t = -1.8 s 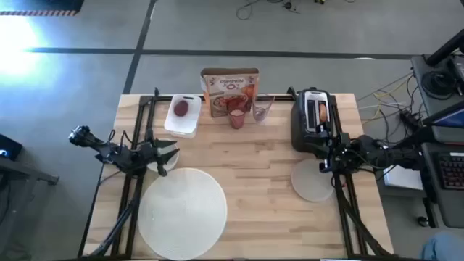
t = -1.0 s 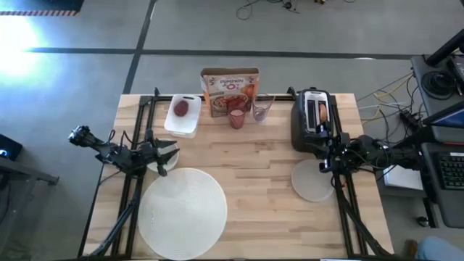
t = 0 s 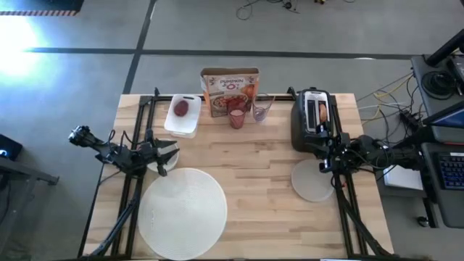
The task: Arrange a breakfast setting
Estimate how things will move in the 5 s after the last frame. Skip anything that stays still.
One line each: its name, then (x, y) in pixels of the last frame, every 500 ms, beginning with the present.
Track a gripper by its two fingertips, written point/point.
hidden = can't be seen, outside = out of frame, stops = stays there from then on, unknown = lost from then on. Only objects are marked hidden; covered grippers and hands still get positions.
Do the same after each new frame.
robot's left gripper: (177, 142)/(179, 149) (177, 142)/(179, 149) (177, 142)/(179, 149) (177, 142)/(179, 149) (177, 142)/(179, 149) (177, 142)/(179, 149) (177, 142)/(179, 149) (177, 142)/(179, 149) (173, 136)/(176, 143) (171, 134)/(173, 140) (170, 135)/(171, 140)

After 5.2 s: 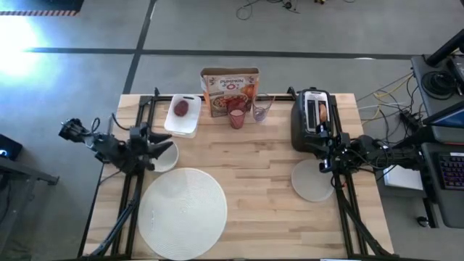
round white placemat: (183, 214) (183, 214) (183, 214) (183, 214) (184, 213) (192, 209) (201, 205) (211, 195) (224, 182) (233, 179) (236, 178)
robot's left gripper: (174, 137)/(175, 143) (186, 151)/(189, 157) (191, 176)/(194, 182) (187, 193)/(190, 199) (180, 207)/(184, 212) (181, 213)/(185, 218) (196, 207)/(199, 212) (211, 192)/(215, 196) (222, 180)/(225, 185) (233, 178)/(235, 182) (239, 176)/(241, 181)

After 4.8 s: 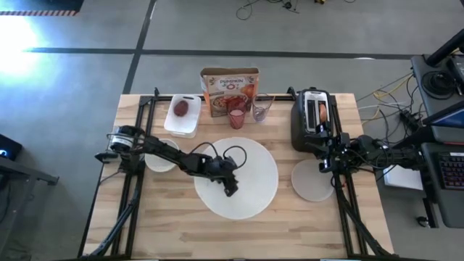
robot's left gripper: (235, 177)/(238, 181) (239, 174)/(242, 179) (233, 174)/(237, 178) (239, 173)/(242, 178) (236, 172)/(239, 177) (237, 171)/(240, 176) (227, 166)/(230, 172) (205, 166)/(208, 172) (178, 163)/(185, 169) (174, 166)/(181, 171) (175, 160)/(182, 165)

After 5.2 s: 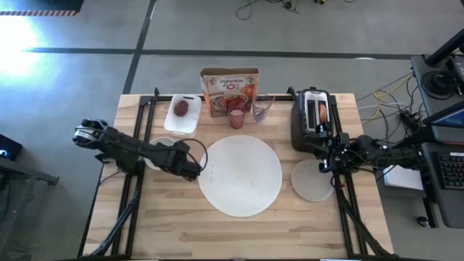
white bowl: (161, 154) (161, 154) (162, 154) (178, 155) (204, 156) (218, 161) (220, 167) (223, 173) (224, 177) stops
robot's left gripper: (173, 157)/(180, 162) (173, 158)/(180, 163) (178, 162)/(178, 162) (194, 162)/(194, 162) (219, 167)/(219, 167) (231, 180)/(231, 180) (231, 187)/(231, 187) (233, 189)/(233, 190) (232, 186)/(234, 191) (228, 182)/(230, 188) (205, 177)/(208, 183)

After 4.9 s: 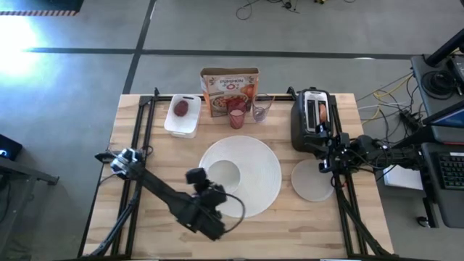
small grey plate: (313, 180) (313, 180) (313, 180) (313, 180) (313, 180) (313, 180) (313, 180) (313, 180) (313, 180) (311, 179) (303, 176)
robot's left gripper: (212, 180)/(214, 186) (195, 172)/(199, 177) (210, 175)/(212, 181) (213, 177)/(216, 183) (203, 170)/(205, 175) (199, 172)/(200, 178) (192, 173)/(192, 179) (195, 182)/(194, 188) stops
robot's right gripper: (298, 147)/(298, 141) (298, 147)/(298, 142) (298, 147)/(298, 141) (294, 145)/(293, 141) (291, 140)/(293, 138) (278, 142)/(281, 140) (277, 164)/(281, 163) (291, 181)/(295, 179) (293, 187)/(297, 184) (290, 189)/(294, 186) (292, 187)/(293, 186)

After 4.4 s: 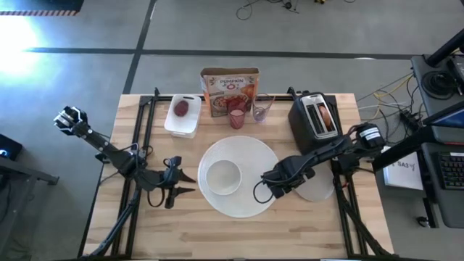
small grey plate: (313, 180) (305, 177) (296, 174) (287, 171) (269, 170) (261, 174) stops
robot's left gripper: (196, 183)/(195, 189) (196, 182)/(196, 188) (197, 182)/(196, 188) (198, 182)/(197, 188) (200, 184)/(200, 190) (201, 184)/(200, 190) (201, 184)/(200, 190) (201, 181)/(201, 188) (198, 160)/(200, 165) (199, 151)/(202, 156) (193, 140)/(197, 145)
robot's right gripper: (290, 189)/(294, 186) (291, 187)/(293, 186) (292, 189)/(292, 189) (276, 189)/(276, 189) (271, 187)/(271, 187) (273, 195)/(273, 195) (269, 200)/(267, 196) (266, 189)/(266, 185) (262, 149)/(261, 146) (251, 134)/(250, 131) (244, 127)/(243, 124)

